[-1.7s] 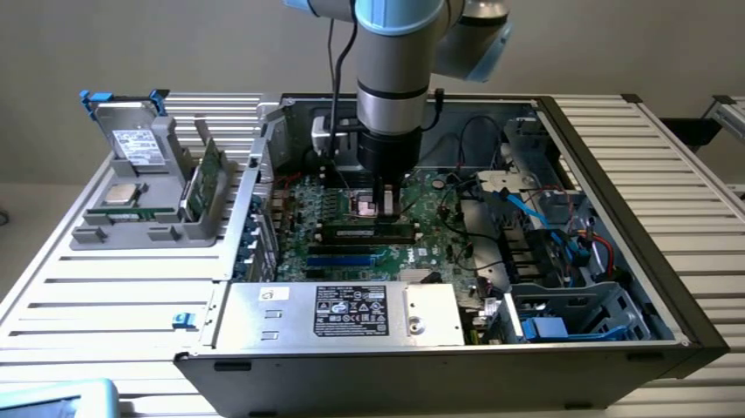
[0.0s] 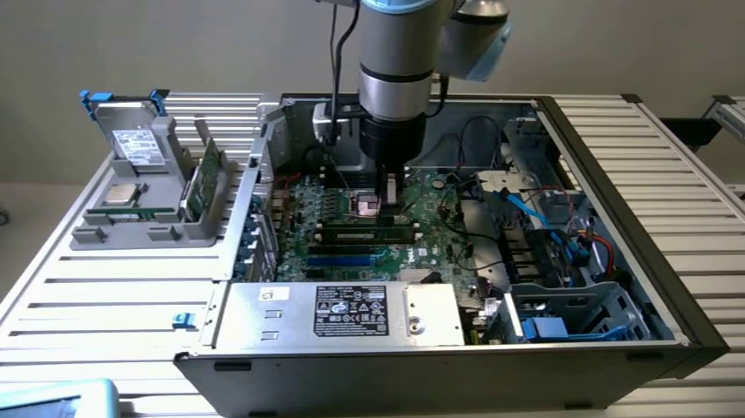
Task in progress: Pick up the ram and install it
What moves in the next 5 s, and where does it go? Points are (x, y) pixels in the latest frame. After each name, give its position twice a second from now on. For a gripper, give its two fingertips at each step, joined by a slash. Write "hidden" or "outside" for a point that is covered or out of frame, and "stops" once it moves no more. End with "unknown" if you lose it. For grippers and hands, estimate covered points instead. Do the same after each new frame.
black robot gripper: (388, 224)/(388, 212) (391, 222)/(390, 210) (394, 219)/(393, 208) (397, 217)/(396, 205) (399, 215)/(398, 203) (399, 214)/(398, 204) (399, 214)/(398, 206) (403, 217)/(403, 212) (402, 222)/(402, 219) stops

